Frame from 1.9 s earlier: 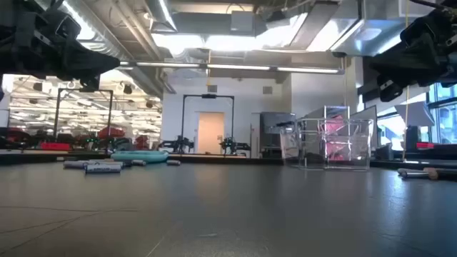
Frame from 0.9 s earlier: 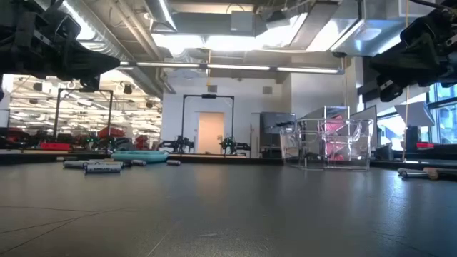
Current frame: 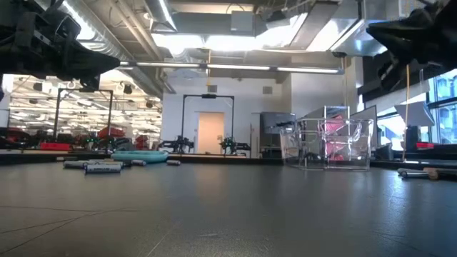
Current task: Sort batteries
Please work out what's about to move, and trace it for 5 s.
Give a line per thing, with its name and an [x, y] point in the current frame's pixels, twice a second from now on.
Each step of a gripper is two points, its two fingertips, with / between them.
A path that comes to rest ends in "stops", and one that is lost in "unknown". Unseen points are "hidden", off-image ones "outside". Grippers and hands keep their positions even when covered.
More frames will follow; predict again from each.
gray AA battery: [412, 172] [412, 172] [412, 172] [412, 172] [412, 172] [401, 171] [395, 170] stops
silver-green battery: [410, 171] [410, 171] [410, 171] [410, 171] [410, 171] [400, 170] [395, 169] stops
right gripper: [366, 29]/[369, 25] [382, 76]/[381, 72] [397, 123]/[393, 118] [413, 169]/[404, 165] [406, 176]/[400, 171] [403, 179]/[399, 175] [388, 154]/[385, 152] [400, 145]/[388, 142] [410, 162]/[392, 157] [418, 175]/[399, 169] [414, 175]/[405, 172]

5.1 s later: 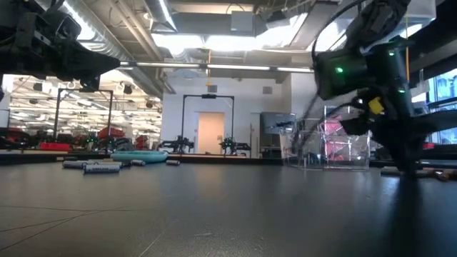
gray AA battery: [416, 173] [320, 124] [304, 105] [310, 142] [314, 159] [315, 163] stops
gray AA battery: [396, 172] [393, 173] [391, 174] [387, 176] [382, 179] [375, 183] [365, 188] [350, 195] [326, 205] [266, 219] [206, 234]
right gripper: [412, 175]/[406, 172] [321, 125]/[317, 121] [302, 103]/[299, 100] [310, 144]/[307, 142] [311, 160]/[309, 157] [312, 162]/[308, 160] [296, 57]/[293, 55] [303, 0]/[301, 0] [304, 107]/[297, 99] [236, 132]/[225, 121] [167, 158]/[152, 144]

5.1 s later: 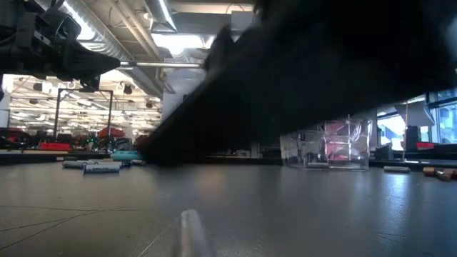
gray AA battery: [194, 237] [331, 210] [443, 181] hidden hidden hidden hidden [327, 104] [313, 108] [312, 145] [314, 162]
small copper and black battery: [443, 176] [443, 176] [443, 176] [446, 176] [446, 176] [407, 175] [364, 174] [329, 173] [298, 172] [270, 171] [243, 171]
copper and black AA battery: [456, 173] [456, 173] [456, 173] [456, 173] [456, 173] [438, 173] stops
right gripper: [154, 163]/[138, 148] [217, 221]/[215, 189] [378, 113]/[371, 104] [456, 168]/[456, 161] [456, 182]/[456, 177] [456, 183]/[456, 178] [456, 180]/[456, 177] [330, 105]/[326, 101] [312, 107]/[309, 105] [314, 146]/[310, 144] [315, 157]/[310, 155]

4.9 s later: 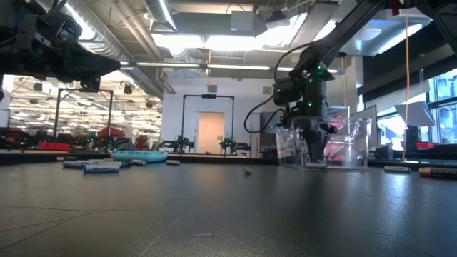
gray AA battery: [316, 165] [316, 165] [316, 165] [316, 165] [306, 165] [301, 164] stops
gray AA battery: [314, 162] [311, 163] [306, 164] [301, 164] [295, 163] stops
silver-green battery: [396, 169] [396, 169] [396, 169] [396, 169] [396, 169] [396, 169] [396, 169] [390, 170] [401, 129] [318, 101] [301, 140]
small copper and black battery: [248, 171] [221, 170] [200, 169] [178, 168] [159, 167] [143, 166] [129, 166] stops
clear plastic container: [323, 144] [323, 144] [323, 144] [323, 144] [316, 144] stops
right gripper: [317, 163]/[313, 161] [306, 133]/[301, 131] [349, 134]/[350, 132] [392, 135]/[398, 134] [352, 150]/[358, 151] [394, 147]/[402, 146] [389, 167]/[398, 164] [388, 173]/[394, 170] [398, 131]/[404, 129] [315, 101]/[320, 101] [299, 141]/[303, 140]

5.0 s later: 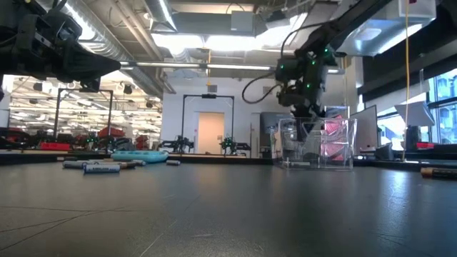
silver-green battery: [301, 140] [303, 157] [302, 161] [300, 162] stops
copper and black AA battery: [441, 173] [441, 173] [441, 173] [441, 173] [441, 173] [441, 173] [441, 173] [441, 173] [441, 174] [414, 164] [345, 136]
right gripper: [299, 141]/[303, 140] [302, 157]/[306, 157] [305, 130]/[309, 130] [307, 91]/[311, 92] [325, 65]/[331, 65] [381, 110]/[390, 109] [397, 166]/[402, 162] [420, 177]/[416, 171] [434, 180]/[429, 175] [404, 166]/[401, 161] [336, 130]/[334, 126]

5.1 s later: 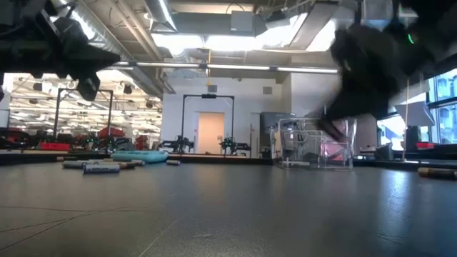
copper and black AA battery: [438, 173] [432, 173] [423, 173] [409, 174] [391, 174] [368, 174] [340, 175] [311, 175] [267, 175] [212, 176] [156, 177]
left gripper: [120, 56]/[119, 60] [118, 0]/[114, 0] [132, 0]/[129, 0] [186, 0]/[183, 0] [224, 0]/[221, 0] [239, 0]/[236, 0] outside outside outside outside outside
right gripper: [323, 123]/[321, 119] [300, 0]/[298, 0] outside outside outside outside outside outside outside outside outside

